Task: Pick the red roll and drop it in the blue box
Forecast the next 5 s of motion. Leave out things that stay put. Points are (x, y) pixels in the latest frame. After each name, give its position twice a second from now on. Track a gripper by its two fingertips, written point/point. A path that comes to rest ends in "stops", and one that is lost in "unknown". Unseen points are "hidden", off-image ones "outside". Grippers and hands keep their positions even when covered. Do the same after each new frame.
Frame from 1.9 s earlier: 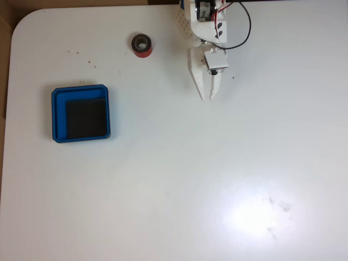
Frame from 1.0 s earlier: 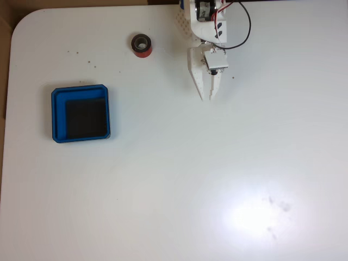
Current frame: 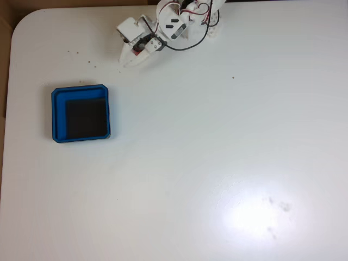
white robot gripper: (120, 65)/(125, 67) (114, 56)/(117, 59) (109, 46)/(115, 51) (134, 34)/(143, 41) (139, 30)/(148, 39) (140, 36)/(150, 48) (134, 40)/(142, 55) (133, 39)/(141, 55) (135, 37)/(143, 54) (140, 34)/(150, 52) (143, 35)/(154, 53)

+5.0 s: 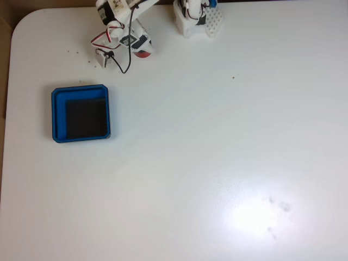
red roll: (142, 46) (142, 46) (144, 43) (144, 40) (140, 39) (120, 35) (92, 53) (74, 98) (70, 110) (83, 116) (86, 117)
white robot gripper: (143, 35)/(154, 53) (143, 37)/(154, 55) (143, 36)/(156, 54) (143, 35)/(152, 49) (139, 34)/(148, 48) (119, 32)/(129, 44) (93, 47)/(106, 60) (75, 93)/(87, 103) (71, 104)/(84, 115) (70, 106)/(84, 118) (72, 80)/(85, 89)

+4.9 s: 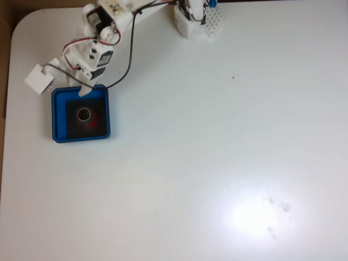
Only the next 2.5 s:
white robot gripper: (67, 86)/(80, 96) (95, 56)/(106, 64) (118, 70)/(130, 77) (142, 84)/(155, 90) (178, 96)/(192, 99) (199, 101)/(209, 101)

